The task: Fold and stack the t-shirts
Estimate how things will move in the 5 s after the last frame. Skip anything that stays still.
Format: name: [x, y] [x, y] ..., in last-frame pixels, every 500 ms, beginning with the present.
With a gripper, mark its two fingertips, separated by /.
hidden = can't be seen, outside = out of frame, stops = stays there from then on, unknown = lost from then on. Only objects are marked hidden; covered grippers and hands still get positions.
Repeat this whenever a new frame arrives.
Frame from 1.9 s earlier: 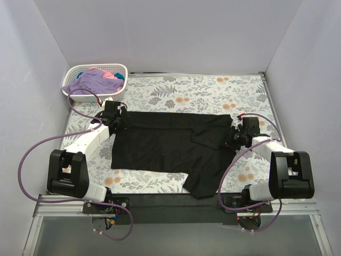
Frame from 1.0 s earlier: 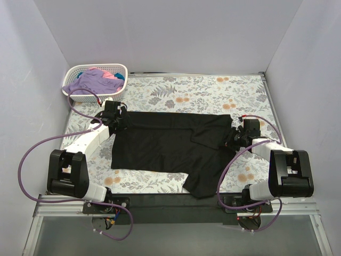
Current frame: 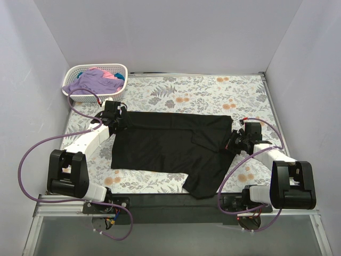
black t-shirt: [176, 148] [176, 148] [176, 148] [177, 144] [179, 132] stops
robot's left gripper: [114, 131]/[129, 124] [114, 131]/[129, 125] [122, 123]/[135, 115] [122, 120]/[133, 113] [126, 110]/[137, 102] [116, 116]/[129, 107] [112, 151]/[122, 144] [115, 152]/[123, 147] [117, 153]/[121, 150] stops
robot's right gripper: [220, 147]/[220, 147] [220, 146]/[223, 148] [222, 117]/[224, 119] [226, 117]/[228, 119] [228, 103]/[230, 105] [229, 111]/[236, 113] [224, 142]/[232, 143] [224, 145]/[232, 146] [224, 146]/[232, 147] [223, 150]/[230, 151] [224, 151]/[228, 151]

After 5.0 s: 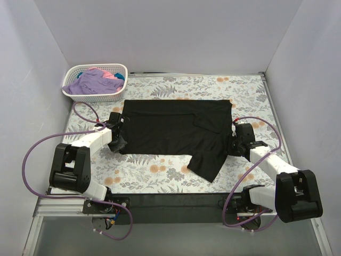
black t-shirt: [180, 132] [180, 132] [180, 134] [181, 130] [180, 127] [180, 125] stops
robot's left gripper: [119, 151]/[120, 150] [119, 151]/[120, 150] [118, 150]/[119, 149] [120, 134]/[121, 134] [121, 128]/[122, 128] [120, 127]/[122, 126] [121, 127]/[123, 126] [114, 127]/[123, 120] [117, 136]/[125, 129] [118, 137]/[122, 134] [117, 138]/[119, 136]
robot's right gripper: [224, 151]/[229, 152] [229, 153]/[229, 153] [230, 151]/[230, 151] [227, 136]/[227, 136] [230, 127]/[230, 127] [230, 124]/[230, 124] [230, 127]/[230, 127] [230, 122]/[233, 123] [230, 132]/[232, 133] [229, 133]/[231, 134] [232, 137]/[233, 137]

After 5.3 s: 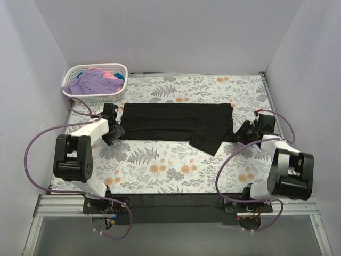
robot's left gripper: [113, 143]/[120, 137] [112, 143]/[122, 136] [114, 143]/[124, 136] [114, 143]/[124, 137] [114, 144]/[124, 138] [114, 144]/[124, 138] [120, 127]/[126, 123] [123, 130]/[131, 123] [128, 127]/[134, 121] [125, 122]/[130, 116] [123, 124]/[128, 118]
robot's right gripper: [232, 136]/[235, 138] [215, 146]/[220, 146] [212, 152]/[215, 152] [212, 136]/[212, 136] [211, 112]/[211, 112] [209, 109]/[211, 109] [219, 123]/[222, 124] [217, 127]/[220, 128] [218, 130]/[222, 131] [221, 133]/[224, 134] [225, 131]/[227, 133]

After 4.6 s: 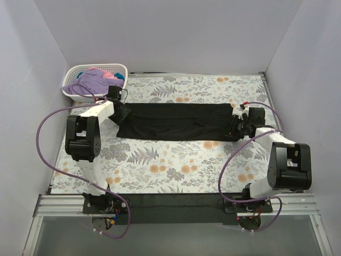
black t-shirt: [177, 122] [178, 122] [178, 124] [176, 129] stops
robot's left gripper: [124, 123]/[129, 116] [124, 126]/[129, 122] [123, 137]/[125, 135] [118, 146]/[123, 140] [124, 137]/[129, 133] [121, 143]/[125, 139] [117, 143]/[122, 138] [125, 143]/[130, 140] [120, 145]/[126, 141] [119, 144]/[128, 138] [119, 142]/[128, 135]
robot's right gripper: [222, 133]/[225, 134] [226, 132]/[228, 133] [233, 136]/[234, 138] [232, 138]/[235, 140] [192, 130]/[195, 130] [184, 133]/[187, 134] [190, 121]/[194, 122] [205, 126]/[210, 127] [213, 132]/[217, 134] [208, 130]/[212, 132] [202, 130]/[206, 132]

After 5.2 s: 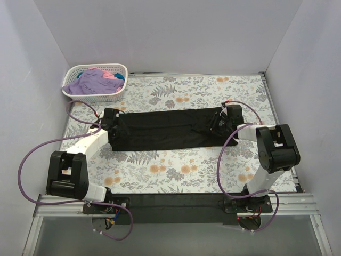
black t-shirt: [174, 130] [174, 130] [175, 129] [174, 129] [176, 130] [177, 131] [177, 131] [175, 129] [173, 132] [180, 132] [185, 134]
robot's left gripper: [119, 142]/[128, 135] [119, 141]/[128, 135] [120, 141]/[129, 135] [120, 141]/[129, 135] [119, 146]/[128, 140] [121, 130]/[131, 125] [137, 124]/[146, 121] [135, 134]/[144, 131] [147, 159]/[156, 154] [169, 168]/[178, 164] [173, 158]/[182, 154]
robot's right gripper: [201, 129]/[205, 131] [197, 125]/[201, 127] [187, 112]/[191, 114] [208, 120]/[213, 122] [220, 135]/[225, 139] [221, 131]/[227, 134] [210, 133]/[216, 137] [209, 124]/[214, 128] [203, 105]/[207, 108] [203, 95]/[206, 98] [213, 105]/[218, 108]

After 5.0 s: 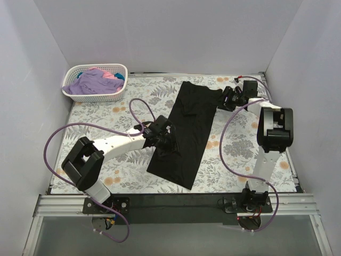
black t-shirt: [185, 134] [185, 134] [185, 134] [187, 126] stops
robot's left gripper: [173, 159]/[182, 156] [156, 150]/[166, 148] [134, 140]/[145, 137] [134, 143]/[146, 141] [139, 146]/[154, 142] [145, 157]/[163, 154] [147, 159]/[166, 155] [149, 160]/[167, 157] [150, 160]/[167, 159] [150, 160]/[167, 159] [154, 160]/[164, 160]
robot's right gripper: [212, 104]/[217, 107] [206, 133]/[209, 133] [203, 118]/[205, 119] [202, 107]/[204, 107] [210, 117]/[217, 117] [203, 164]/[211, 163] [199, 171]/[206, 170] [199, 170]/[203, 169] [203, 171]/[205, 171] [200, 172]/[203, 171] [201, 172]/[201, 172]

